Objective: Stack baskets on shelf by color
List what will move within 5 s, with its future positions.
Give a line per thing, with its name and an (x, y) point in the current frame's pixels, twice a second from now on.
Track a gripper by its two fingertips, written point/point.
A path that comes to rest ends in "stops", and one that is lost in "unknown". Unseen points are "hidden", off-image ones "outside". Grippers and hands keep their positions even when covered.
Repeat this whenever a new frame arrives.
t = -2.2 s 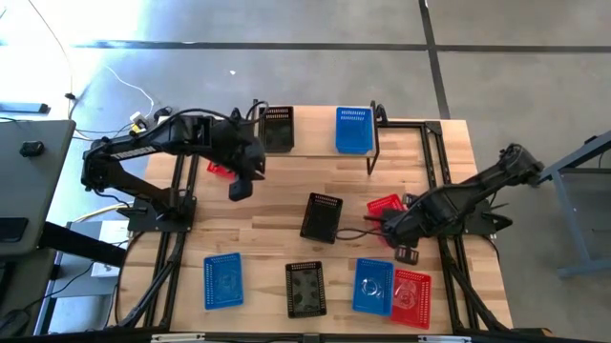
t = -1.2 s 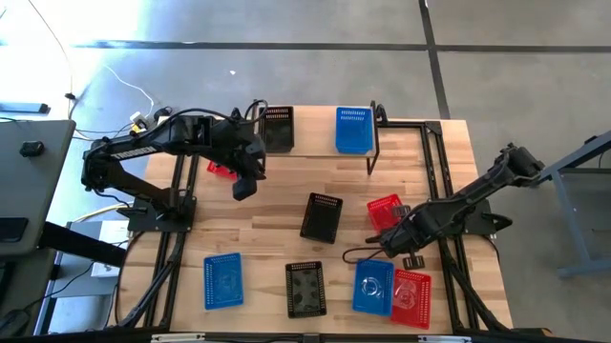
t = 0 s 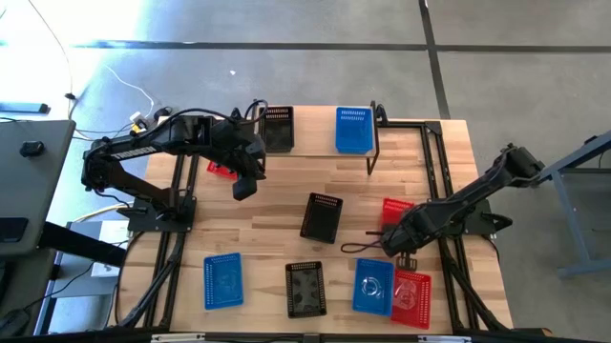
red plastic basket: (397, 222) (376, 220) (355, 191) (333, 148) (316, 123) (314, 121) (315, 125) stops
robot's left gripper: (264, 172)/(265, 178) (263, 172)/(264, 178) (262, 167)/(263, 173) (260, 160)/(261, 167) (254, 161)/(256, 167) (251, 162)/(254, 168) (251, 161)/(254, 167) (251, 161)/(254, 167) (251, 161)/(254, 167) (251, 161)/(254, 167) (246, 164)/(249, 170)
robot's right gripper: (400, 247)/(400, 247) (377, 243)/(377, 243) (356, 212)/(356, 212) (334, 174)/(334, 174) (321, 147)/(321, 147) (323, 148)/(323, 148) (322, 150)/(322, 150) (324, 149)/(324, 149) (322, 147)/(322, 147) stops

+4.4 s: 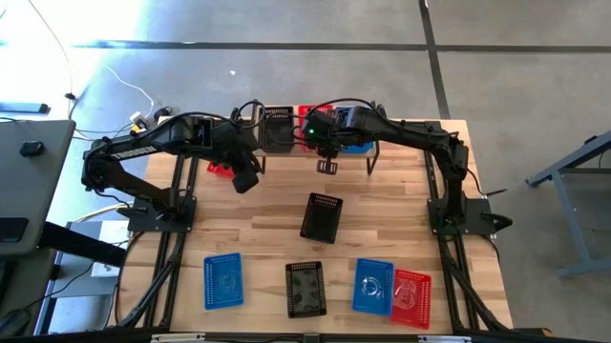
robot's left gripper: (251, 161)/(254, 167) (249, 162)/(252, 168) (243, 175)/(245, 181) (238, 192)/(239, 198) (241, 202)/(242, 209) (254, 223)/(252, 230) (262, 242)/(259, 250) (256, 241)/(255, 248) (236, 226)/(237, 233) (234, 224)/(235, 230) (236, 221)/(236, 228)
robot's right gripper: (321, 148)/(322, 143) (321, 149)/(322, 144) (324, 164)/(326, 158) (321, 191)/(323, 186) (320, 209)/(323, 204) (323, 210)/(326, 204) (324, 207)/(326, 202) (315, 240)/(316, 234) (312, 270)/(311, 264) (316, 289)/(314, 278) (317, 318)/(313, 308)

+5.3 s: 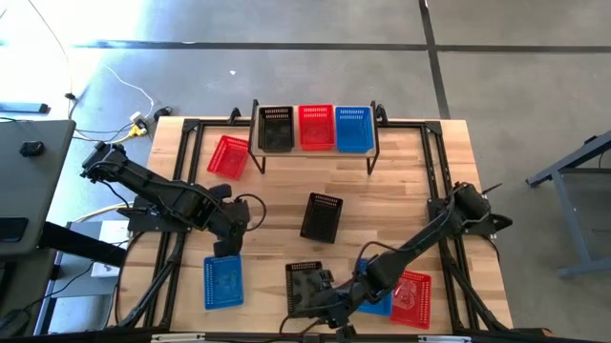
black plastic basket: (305, 290) (305, 290) (305, 289) (304, 286) (296, 283) (289, 250) (282, 206) (277, 157) (275, 125) stops
robot's left gripper: (236, 221)/(237, 227) (236, 221)/(237, 227) (236, 221)/(237, 228) (236, 221)/(237, 227) (235, 220)/(236, 227) (233, 215)/(234, 222) (227, 197)/(230, 203) (223, 176)/(227, 181) (225, 167)/(229, 173) (224, 161)/(228, 167) (223, 160)/(228, 165)
robot's right gripper: (315, 324)/(312, 313) (314, 327)/(311, 317) (319, 319)/(316, 309) (317, 315)/(317, 314) (308, 306)/(308, 306) (303, 278)/(303, 278) (298, 233)/(298, 233) (288, 180)/(288, 180) (284, 145)/(284, 145) stops

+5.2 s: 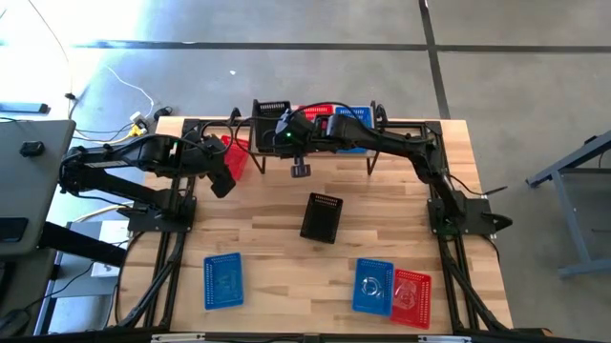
red plastic basket: (228, 157) (228, 157) (228, 157) (228, 157) (228, 157) (228, 157) (228, 157) (228, 158) (228, 158) (225, 152) (222, 145)
robot's left gripper: (224, 161)/(228, 166) (224, 161)/(228, 167) (226, 166)/(229, 172) (228, 182)/(228, 189) (227, 182)/(227, 188) (227, 175)/(226, 181) (224, 174)/(221, 179) (222, 172)/(220, 177) (220, 181)/(219, 181) (215, 184)/(215, 184) (216, 176)/(216, 176)
robot's right gripper: (284, 146)/(284, 146) (285, 143)/(284, 137) (284, 135)/(284, 128) (300, 109)/(302, 102) (322, 85)/(325, 77) stops

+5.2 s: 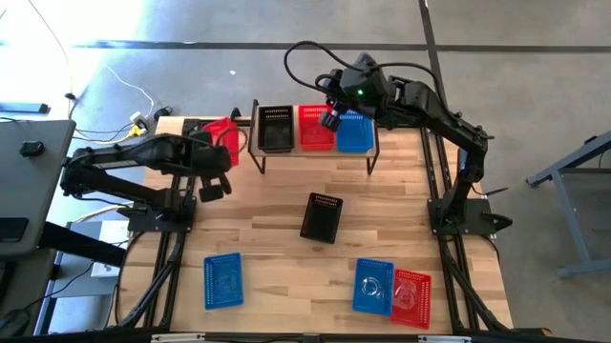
red plastic basket: (221, 143) (237, 122) (254, 101) (278, 118) (281, 109) (274, 106) (277, 121) (285, 137) (286, 139) (287, 139) (292, 140)
robot's left gripper: (219, 167)/(219, 167) (238, 132)/(239, 132) (252, 128)/(252, 128) (275, 147)/(275, 147) (283, 137)/(283, 137) (261, 128)/(261, 128) (263, 148)/(263, 148) (269, 159)/(269, 159) (270, 160)/(270, 160) stops
robot's right gripper: (325, 87)/(330, 80) (328, 92)/(333, 86) (318, 98)/(324, 94) (317, 98)/(322, 94) (318, 96)/(322, 92) (306, 108)/(311, 104) (303, 109)/(308, 105) (307, 118)/(311, 115) (306, 133)/(311, 129) (310, 133)/(315, 129) (313, 131)/(313, 131)

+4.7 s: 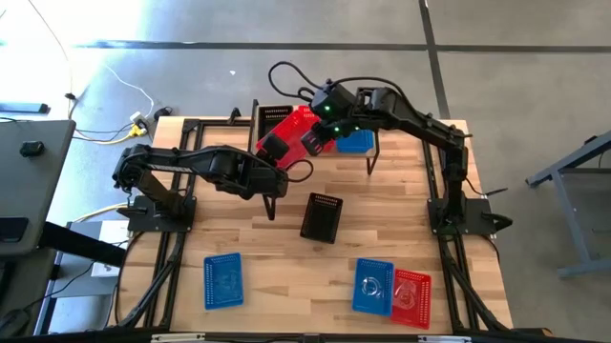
red plastic basket: (287, 139) (295, 141) (302, 136) (315, 129) (322, 119) (323, 116) (321, 118) (319, 120) (318, 122) stops
robot's left gripper: (272, 159)/(272, 160) (275, 157)/(272, 162) (274, 143)/(270, 157) (272, 145)/(271, 159) (272, 159)/(274, 174) (272, 165)/(276, 179) (271, 166)/(276, 180) (271, 166)/(276, 180) (271, 166)/(276, 180) (267, 162)/(271, 177) (253, 168)/(257, 182)
robot's right gripper: (312, 132)/(313, 132) (313, 129)/(313, 129) (322, 123)/(322, 123) (327, 109)/(327, 109) (329, 93)/(329, 93) (326, 97)/(326, 97) (323, 98)/(323, 98) (323, 99)/(323, 99) (323, 99)/(323, 94) (330, 112)/(330, 106) (333, 145)/(334, 140)

